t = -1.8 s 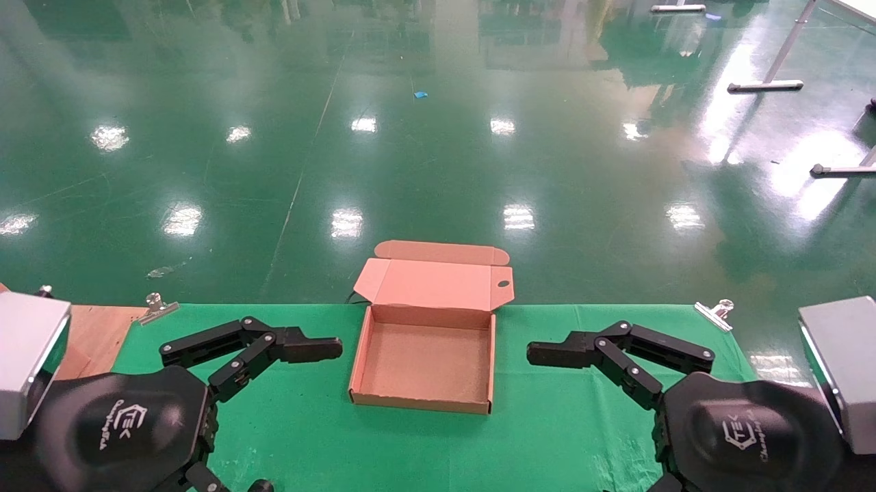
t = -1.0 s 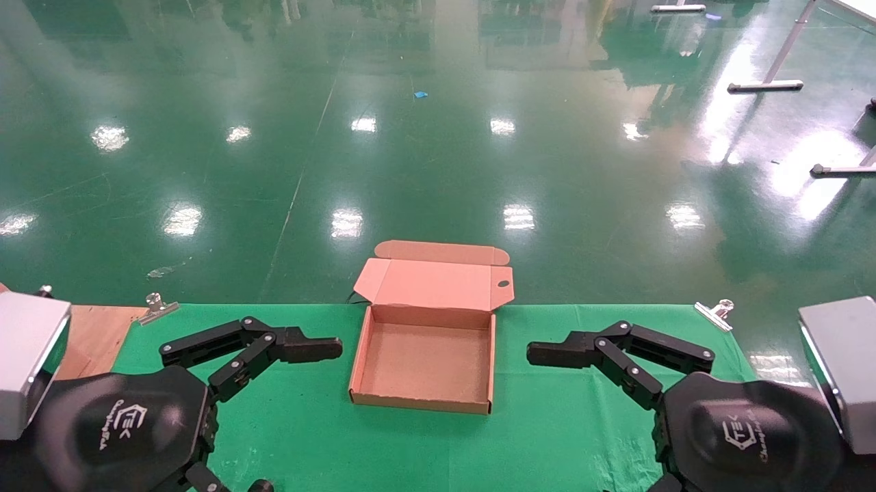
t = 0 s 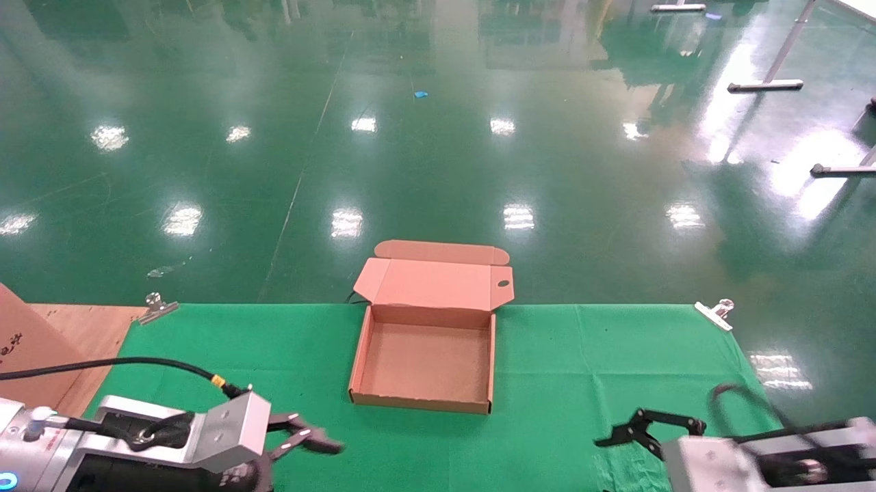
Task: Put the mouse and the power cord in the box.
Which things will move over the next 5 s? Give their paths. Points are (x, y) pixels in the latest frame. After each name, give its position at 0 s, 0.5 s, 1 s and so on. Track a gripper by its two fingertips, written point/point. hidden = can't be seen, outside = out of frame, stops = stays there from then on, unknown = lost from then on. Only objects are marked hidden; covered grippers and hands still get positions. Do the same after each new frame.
black power cord: hidden (244, 491) (244, 491) (244, 491) (244, 491) (243, 491) (246, 472) (306, 353) (364, 262) (394, 269) (417, 307)
black wired mouse: hidden hidden hidden hidden hidden hidden (613, 491) (537, 380) (479, 293) (483, 298) (498, 321)
robot's left gripper: outside/(327, 454) outside/(217, 461) outside/(204, 481) outside/(196, 477) outside/(194, 486) outside outside/(207, 484) (265, 374)/(269, 364) (333, 260)/(337, 251) (369, 253)/(372, 245) (411, 288)/(413, 281)
robot's right gripper: outside/(602, 470) outside/(640, 460) outside/(639, 474) outside/(638, 479) outside/(635, 487) outside outside (570, 371)/(569, 367) (482, 255)/(482, 252) (473, 252)/(472, 249) (493, 283)/(492, 279)

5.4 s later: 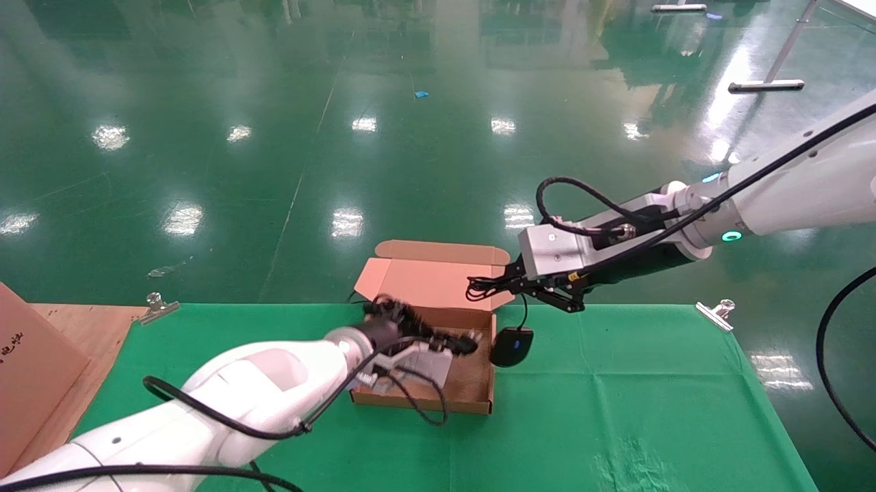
black power cord: (435, 338) (428, 351) (425, 360) stops
black wired mouse: (509, 339) (511, 347) (496, 345) (460, 342) (446, 351) (454, 349) (460, 349) stops
robot's left gripper: (410, 325)/(413, 319) (412, 347)/(415, 339) (423, 337)/(428, 320) (365, 360)/(367, 319) (307, 393)/(306, 337) (300, 402)/(300, 344) (301, 401)/(300, 344) (308, 401)/(306, 343) (337, 399)/(328, 336) (355, 402)/(342, 329) (352, 424)/(342, 334)
robot's right gripper: (501, 297)/(500, 294) (500, 306)/(499, 303) (482, 303)/(481, 300) (437, 303)/(436, 300) (390, 315)/(389, 312) (417, 342)/(416, 339) (425, 350)/(423, 345) (423, 371)/(420, 351) (413, 420)/(417, 372) (418, 436)/(433, 370) (460, 450)/(475, 365)

